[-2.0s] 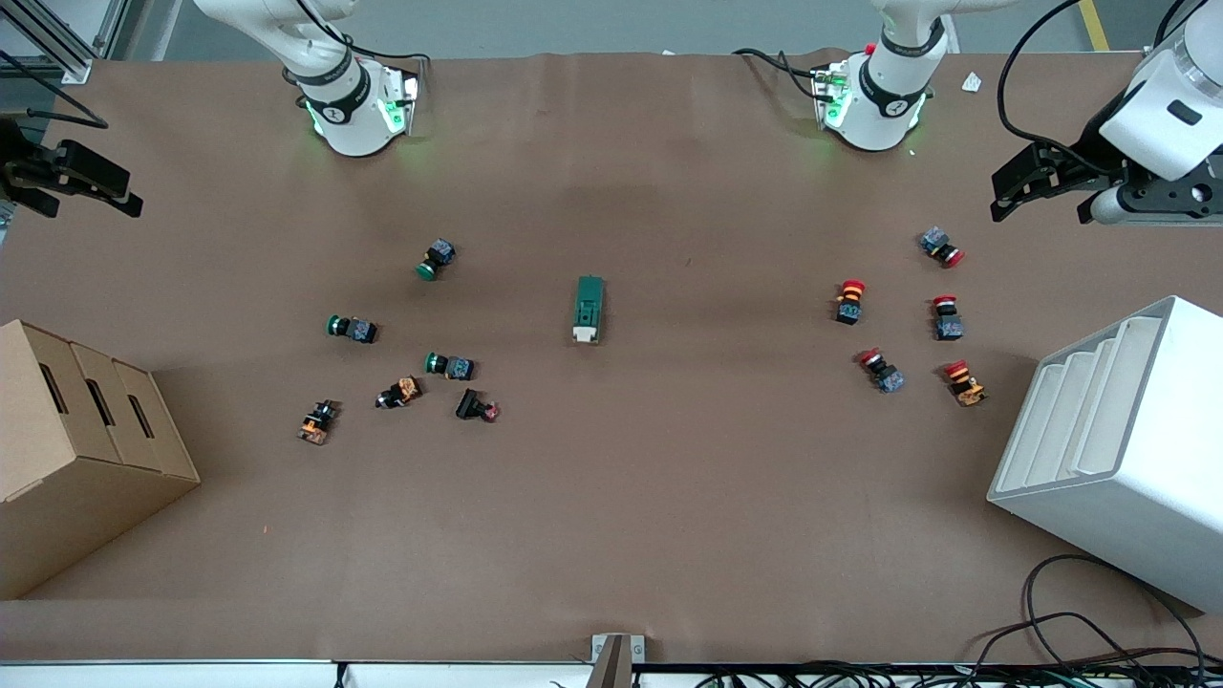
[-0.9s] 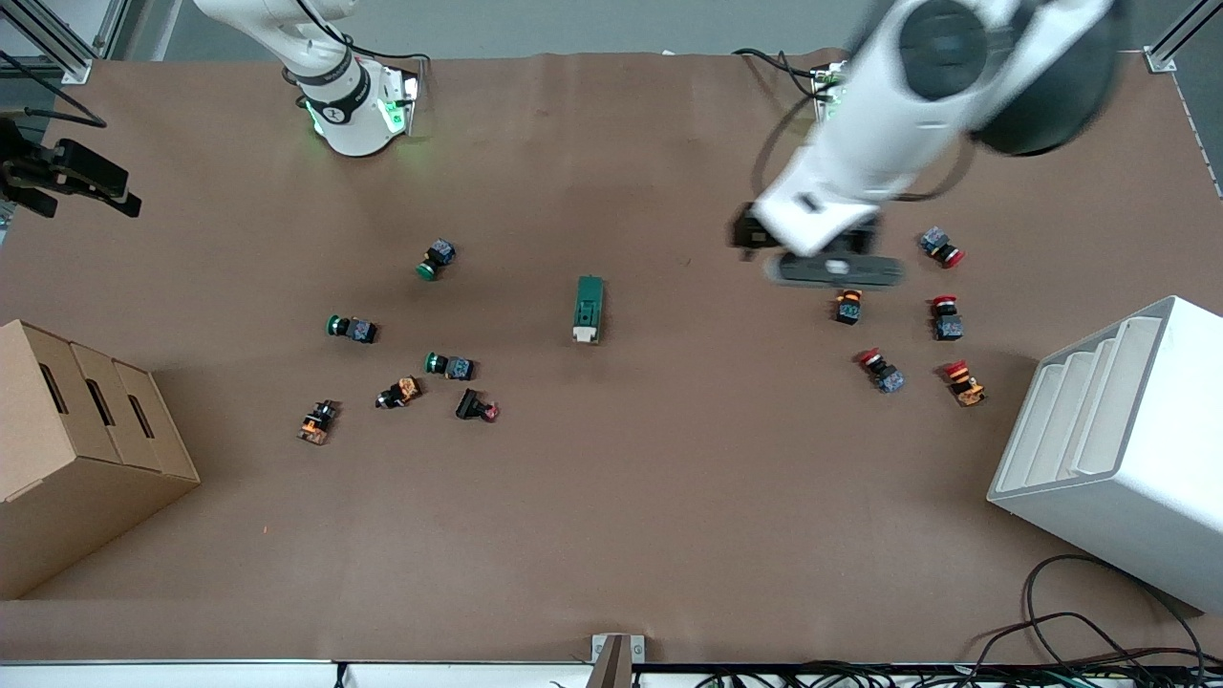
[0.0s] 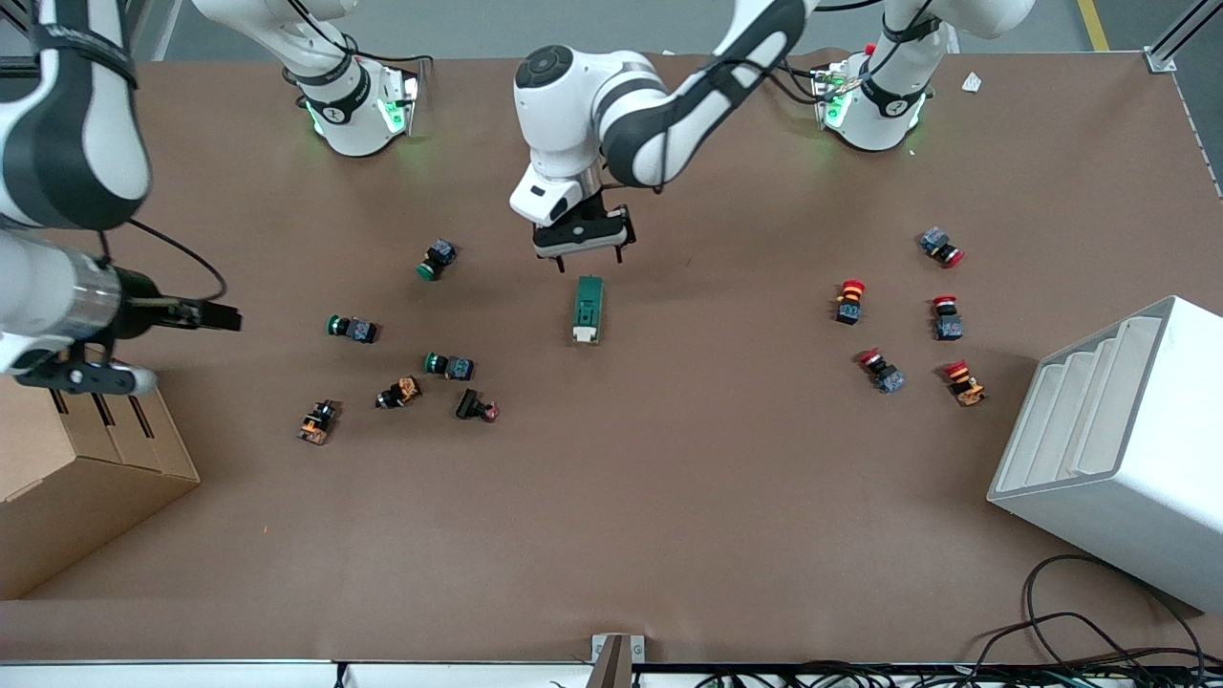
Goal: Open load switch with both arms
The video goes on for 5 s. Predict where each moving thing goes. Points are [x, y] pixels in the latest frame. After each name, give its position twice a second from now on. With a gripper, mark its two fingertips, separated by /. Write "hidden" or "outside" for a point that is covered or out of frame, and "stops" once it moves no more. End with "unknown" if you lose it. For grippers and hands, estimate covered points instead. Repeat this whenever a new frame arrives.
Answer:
robot's left gripper: [563, 269]/[615, 260] [558, 288]/[605, 278] [563, 299]/[609, 294] [568, 302]/[614, 302] stops
robot's right gripper: [178, 318]/[243, 324] [296, 336]/[352, 357] [377, 340]/[425, 371] [478, 323]/[509, 367] [540, 315]/[556, 363] [565, 294]/[580, 341] [568, 283]/[583, 331] [572, 253]/[590, 299] [574, 239]/[593, 284] [566, 242]/[585, 286] [486, 301]/[522, 341]

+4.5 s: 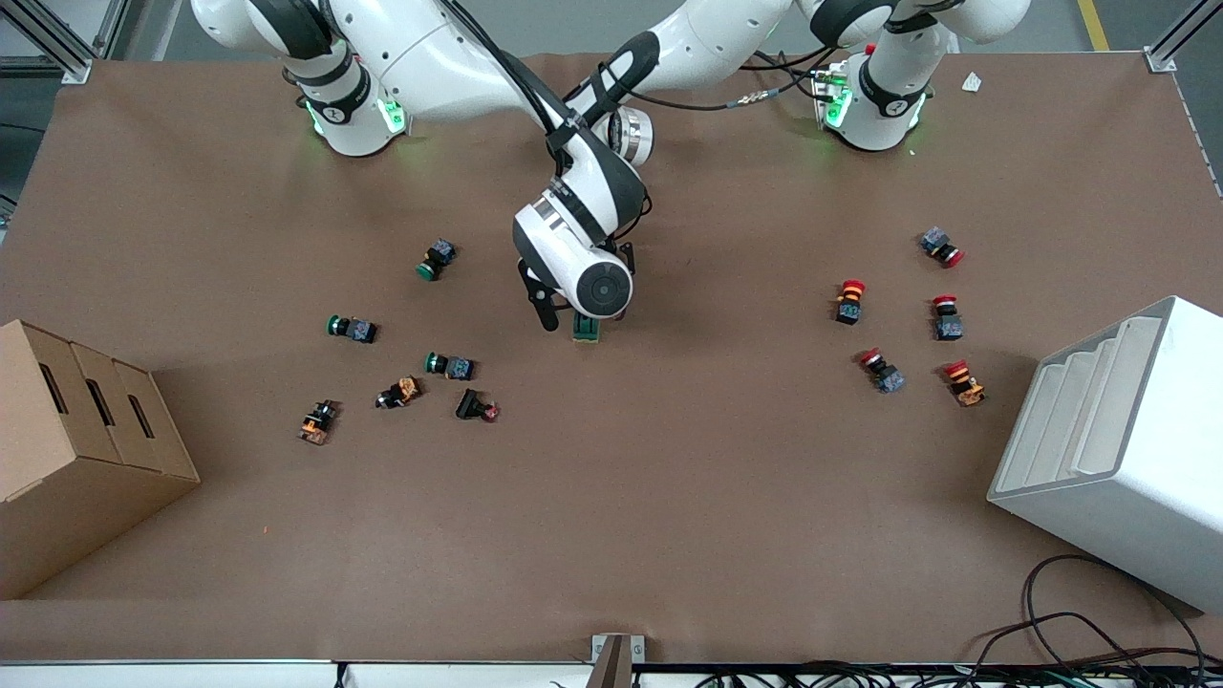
robot's left gripper: [571, 300]/[617, 300] [571, 300]/[617, 300] [562, 297]/[608, 291] [535, 295]/[586, 280] [586, 317]/[647, 300] [749, 333]/[824, 320] [892, 330]/[977, 324] [970, 271]/[1055, 277] [976, 218]/[1057, 225] [984, 210]/[1066, 216] [989, 209]/[1072, 215]
robot's right gripper: [567, 241]/[586, 285] [500, 294]/[535, 335] [335, 349]/[390, 368] [192, 363]/[253, 367] [146, 354]/[212, 354] [110, 334]/[179, 333] [86, 327]/[157, 327] [66, 326]/[140, 326] [66, 300]/[140, 299] [47, 266]/[124, 266] [54, 243]/[131, 242]

